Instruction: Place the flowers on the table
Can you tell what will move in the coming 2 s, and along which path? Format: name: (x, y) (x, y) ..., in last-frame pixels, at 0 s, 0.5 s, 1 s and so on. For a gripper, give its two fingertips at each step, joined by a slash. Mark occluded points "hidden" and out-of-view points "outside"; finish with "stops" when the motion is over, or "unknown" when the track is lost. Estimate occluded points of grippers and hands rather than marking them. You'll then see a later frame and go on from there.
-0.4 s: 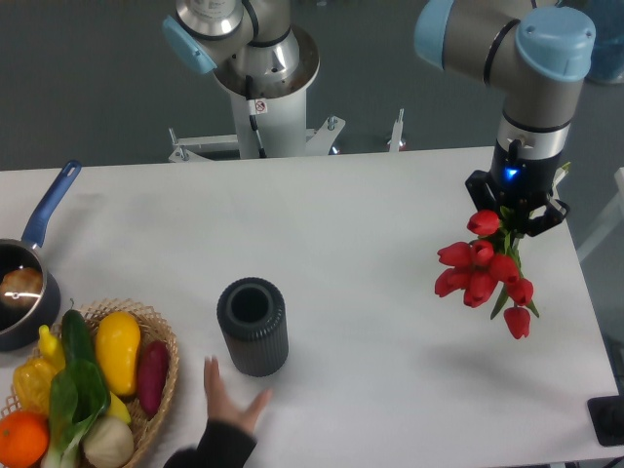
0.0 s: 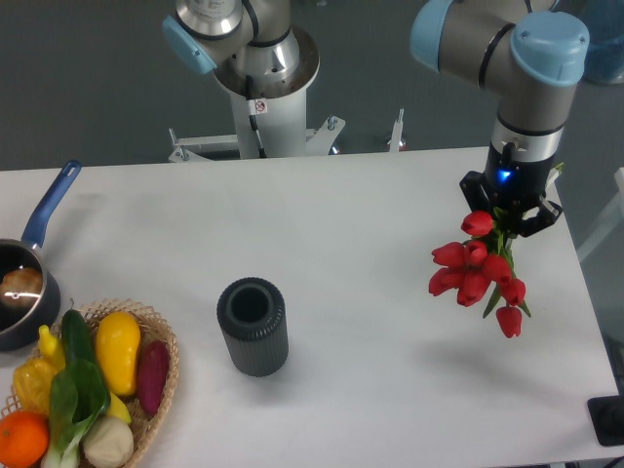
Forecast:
red tulip bouquet: (484, 264) (459, 271) (423, 281) (395, 311) (386, 340)
gripper: (503, 244)/(496, 241) (479, 252)/(472, 248) (444, 257)/(436, 253) (437, 291)/(386, 267) (462, 292)/(410, 268)

